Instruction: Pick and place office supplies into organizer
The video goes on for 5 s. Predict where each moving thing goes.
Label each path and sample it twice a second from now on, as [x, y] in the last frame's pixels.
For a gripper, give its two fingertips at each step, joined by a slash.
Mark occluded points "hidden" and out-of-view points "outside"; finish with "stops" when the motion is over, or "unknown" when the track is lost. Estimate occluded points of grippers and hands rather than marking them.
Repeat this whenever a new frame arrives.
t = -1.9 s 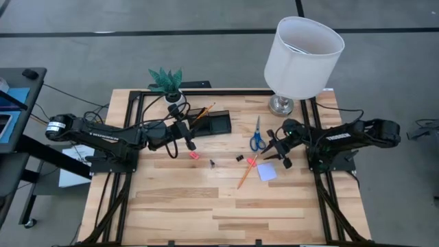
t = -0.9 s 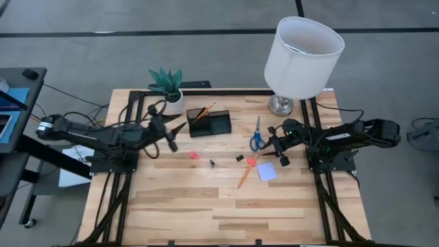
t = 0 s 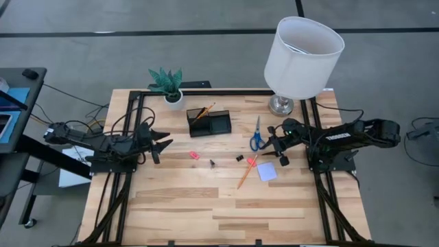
robot's right gripper: [261, 155]/[259, 150] [262, 155]/[260, 150] [262, 156]/[260, 152] [261, 156]/[259, 151] [261, 155]/[259, 150] [260, 154]/[259, 149] [259, 154]/[258, 149] [256, 151]/[254, 146] [256, 153]/[254, 149] [256, 156]/[254, 151] [250, 132]/[252, 129]

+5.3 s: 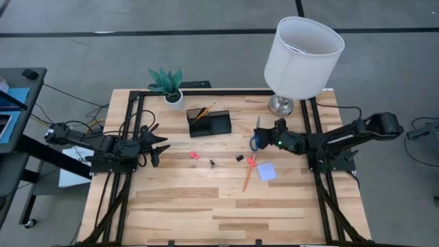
robot's right gripper: [254, 130]/[256, 129] [252, 144]/[254, 144] [258, 158]/[260, 158] [257, 155]/[260, 156] [254, 157]/[259, 159] [253, 153]/[258, 155] [249, 153]/[255, 155] [248, 154]/[254, 156] [250, 156]/[253, 157] stops

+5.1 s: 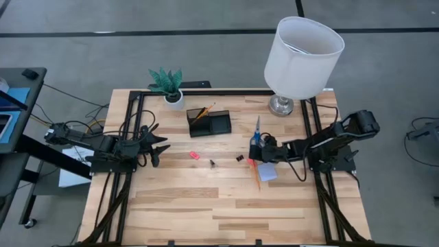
orange pencil: [256, 172] [263, 166] [266, 160] [264, 158] hidden hidden hidden [261, 157] stops
robot's right gripper: [252, 155]/[252, 155] [249, 155]/[249, 155] [246, 155]/[246, 155] [247, 159]/[250, 154] [245, 165]/[247, 157] [247, 168]/[248, 160] [245, 161]/[246, 153] stops

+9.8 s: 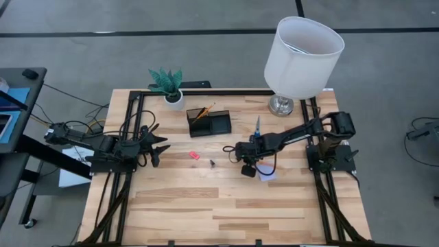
orange pencil: hidden hidden hidden hidden [201, 98] [198, 99] [192, 106] [192, 108] [201, 112] stops
robot's right gripper: [245, 159]/[245, 158] [241, 153]/[241, 153] [213, 127]/[213, 127] [198, 100]/[198, 99] [194, 87]/[194, 87] [191, 86]/[192, 86] [186, 92]/[187, 91] [186, 93]/[187, 92] [186, 94]/[188, 91] [185, 99]/[187, 93] [211, 134]/[212, 128]

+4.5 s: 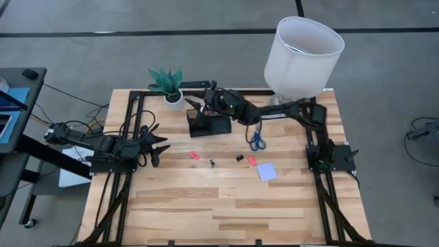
robot's right gripper: [185, 99]/[187, 93] [211, 134]/[212, 128] [211, 152]/[213, 146] [211, 162]/[214, 156] [207, 167]/[212, 159] [208, 164]/[214, 158] [209, 165]/[215, 159] [223, 164]/[228, 158] [230, 154]/[236, 149] [238, 157]/[244, 151] [233, 157]/[239, 151]

